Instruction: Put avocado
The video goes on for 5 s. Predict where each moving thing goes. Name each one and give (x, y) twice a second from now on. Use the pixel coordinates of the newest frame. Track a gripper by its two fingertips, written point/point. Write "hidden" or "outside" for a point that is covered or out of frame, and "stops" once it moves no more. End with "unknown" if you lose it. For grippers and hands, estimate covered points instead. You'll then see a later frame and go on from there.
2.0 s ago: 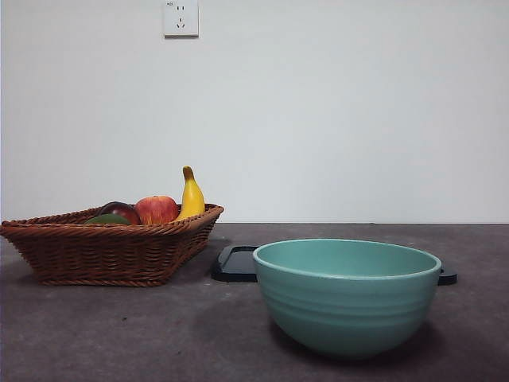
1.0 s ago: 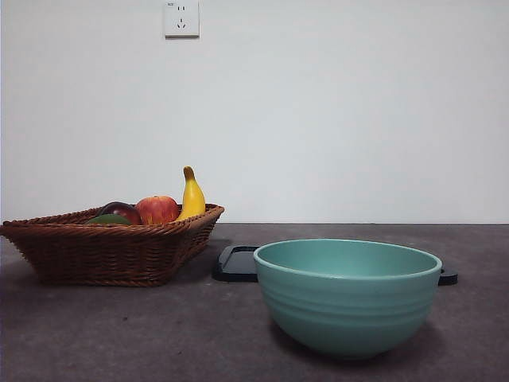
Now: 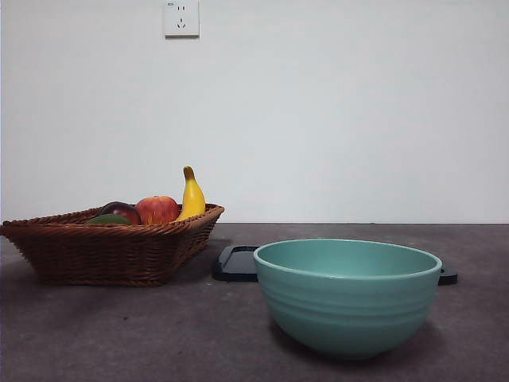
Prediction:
green avocado: (107, 236) (107, 236) (107, 236) (107, 236) (107, 236) (107, 227) (136, 163) (221, 112) (291, 165) (325, 246) (349, 288)
left gripper: outside (1, 67)/(59, 52) (59, 143)/(121, 131) (75, 205)/(134, 205) (85, 239)/(133, 241) (92, 233)/(132, 240) (121, 165)/(167, 173) (198, 115)/(259, 120) (266, 167)/(335, 177) (301, 247)/(368, 266) (325, 266)/(391, 280)

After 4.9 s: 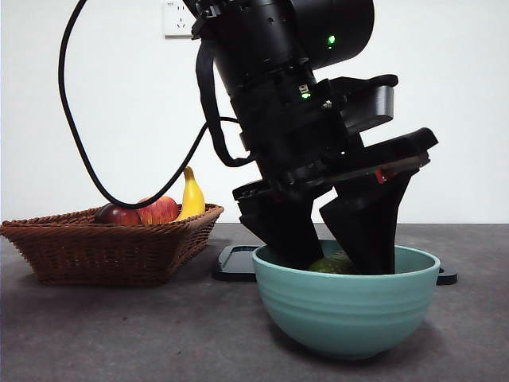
green avocado: (348, 288) (350, 288) (350, 288) (350, 288) (350, 288) (350, 288) (349, 283) (315, 243) (317, 216) (320, 228) (321, 237)
teal bowl: (347, 296) (347, 296) (347, 296) (347, 296) (347, 296) (347, 296) (347, 291) (311, 253) (317, 221) (322, 231) (324, 240)
left gripper: (320, 285)/(388, 307) (334, 216)/(393, 211) (179, 56)/(218, 32) (70, 86)/(102, 25) (58, 68)/(85, 11) (49, 56)/(72, 0) stops
right gripper: outside outside outside outside outside (363, 236)/(397, 243) (361, 265)/(373, 263) (350, 227)/(358, 226) (352, 205)/(357, 204) (353, 218)/(359, 217) (365, 155)/(379, 157)

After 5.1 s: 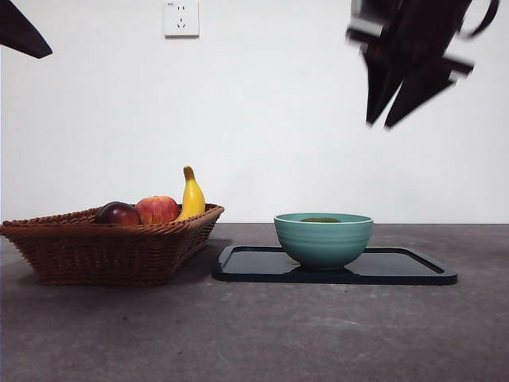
left gripper: (50, 55)/(72, 0) (51, 55)/(72, 0) (52, 51)/(71, 1) (58, 27)/(66, 11) (59, 21)/(66, 11) (60, 8)/(68, 3) outside outside outside outside outside
right gripper: (369, 125)/(387, 128) outside (498, 10)/(507, 15) (503, 16)/(507, 23) (503, 16)/(507, 23) (503, 16)/(507, 23) (503, 16)/(507, 23) (503, 16)/(507, 23) (503, 16)/(507, 23) (504, 9)/(507, 16) outside

